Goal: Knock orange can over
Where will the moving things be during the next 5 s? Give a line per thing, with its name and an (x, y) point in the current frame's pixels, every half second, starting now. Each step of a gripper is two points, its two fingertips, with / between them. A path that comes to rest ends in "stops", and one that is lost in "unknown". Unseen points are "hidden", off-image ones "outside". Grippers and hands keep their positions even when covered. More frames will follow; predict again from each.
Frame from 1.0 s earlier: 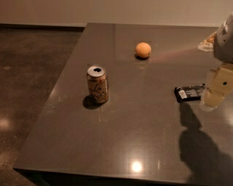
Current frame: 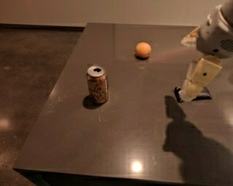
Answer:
orange soda can: (98, 85) (98, 85) (98, 85) (98, 85) (98, 85) (98, 85) (98, 85) (99, 83) (102, 78) (116, 74) (132, 73)
robot gripper: (184, 98)/(182, 42) (158, 97)/(157, 44) (132, 99)/(134, 49) (117, 100)/(123, 52) (103, 102)/(112, 56) (96, 103)/(108, 58) (94, 98)/(103, 66) (94, 91)/(100, 72) (98, 85)/(103, 69) (111, 79)/(115, 65) (128, 77)/(130, 64)

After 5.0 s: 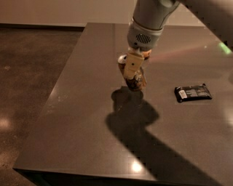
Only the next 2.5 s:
orange soda can: (132, 73) (139, 75) (144, 77) (136, 81) (129, 85) (123, 87)
robot gripper: (128, 77)/(130, 64) (135, 80)/(137, 66) (141, 82)/(142, 68) (143, 88)/(144, 63) (145, 94)/(146, 58) (146, 98)/(147, 54)

